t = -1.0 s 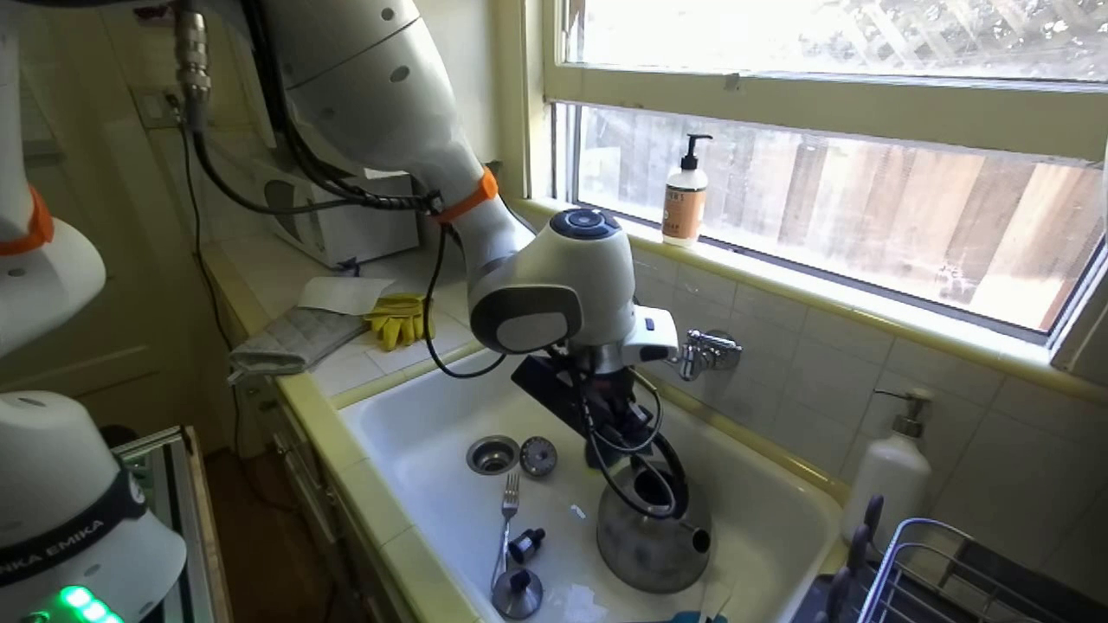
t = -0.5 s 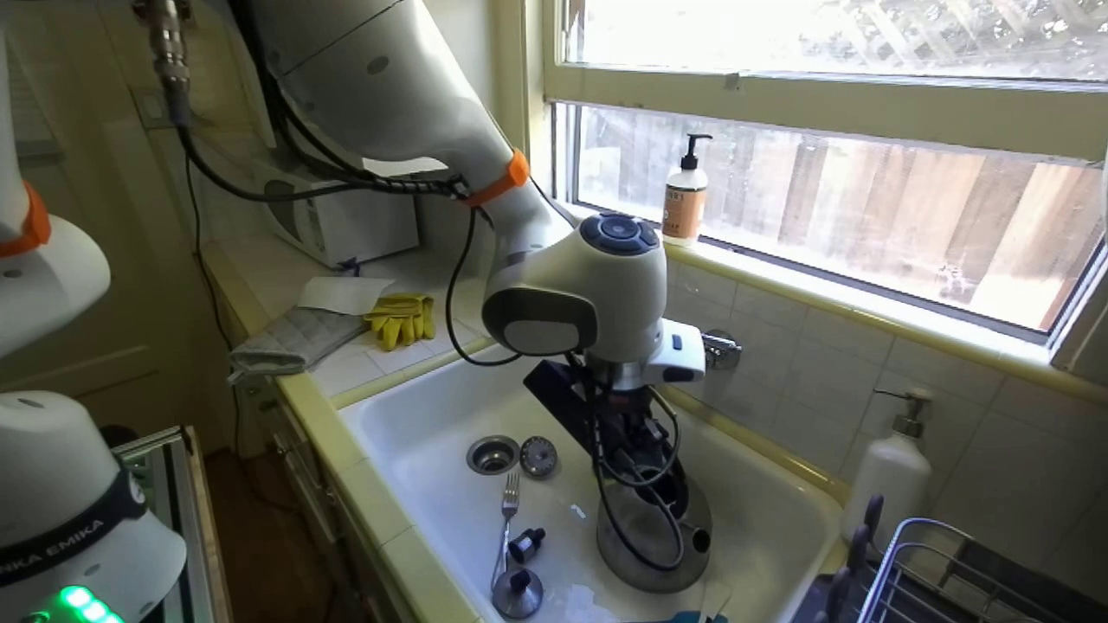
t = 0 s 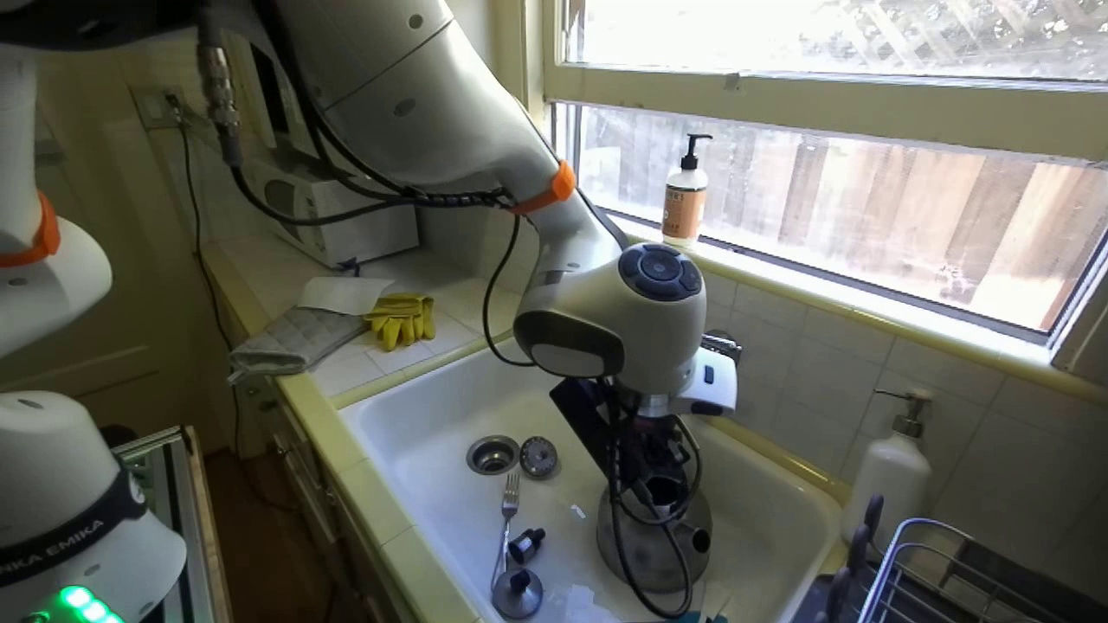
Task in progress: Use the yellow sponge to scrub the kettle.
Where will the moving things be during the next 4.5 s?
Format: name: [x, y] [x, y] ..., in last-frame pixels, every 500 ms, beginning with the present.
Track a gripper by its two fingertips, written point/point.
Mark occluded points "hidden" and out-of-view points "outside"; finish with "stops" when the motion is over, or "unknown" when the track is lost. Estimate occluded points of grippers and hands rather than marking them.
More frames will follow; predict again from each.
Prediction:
sponge with dark green scouring pad: [639, 471] hidden hidden hidden [651, 543] [633, 549] [615, 554] [611, 575] [625, 607] [625, 606]
gripper: [648, 459]/[641, 451] [663, 479]/[657, 470] [664, 498]/[659, 489] [656, 523]/[651, 513] [649, 526]/[646, 515] [628, 531]/[627, 520] [611, 546]/[611, 535] [600, 565]/[604, 533] [596, 570]/[597, 505] [604, 555]/[579, 489]

